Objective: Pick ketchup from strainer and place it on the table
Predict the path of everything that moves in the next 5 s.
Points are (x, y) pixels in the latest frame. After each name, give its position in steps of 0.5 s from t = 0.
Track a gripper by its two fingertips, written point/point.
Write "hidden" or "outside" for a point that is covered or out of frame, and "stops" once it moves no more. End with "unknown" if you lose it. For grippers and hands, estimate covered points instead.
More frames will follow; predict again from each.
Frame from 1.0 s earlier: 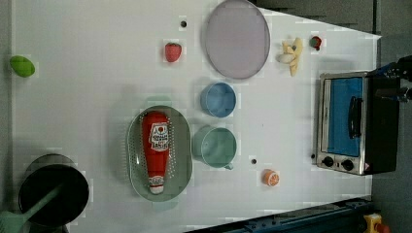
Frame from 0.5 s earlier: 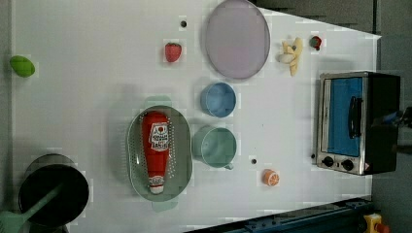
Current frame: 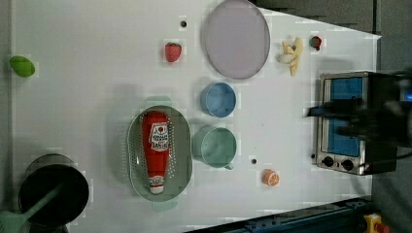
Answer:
red ketchup bottle: (156, 149) (156, 149) (156, 149) (156, 149) (155, 148) (170, 140) (199, 127) (228, 113) (279, 95) (309, 108) (296, 121)
robot gripper: (306, 113)/(337, 131) (252, 125)/(281, 137) (197, 136)/(224, 143) (143, 148)/(168, 149) (142, 147)/(163, 148) (157, 138)/(178, 141) (186, 123)/(208, 129) (214, 108)/(238, 116) (268, 88)/(290, 100) (303, 100)/(321, 114) (290, 112)/(306, 126)

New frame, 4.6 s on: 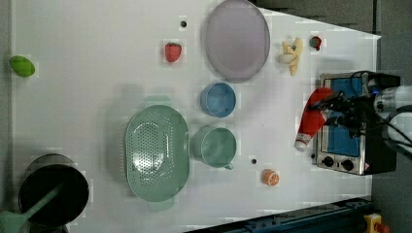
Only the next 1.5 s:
red ketchup bottle: (313, 116) (289, 122) (267, 127) (267, 127)
robot gripper: (308, 108)/(324, 123) (283, 113)/(299, 128) (262, 117)/(279, 131) (296, 102)/(315, 118)

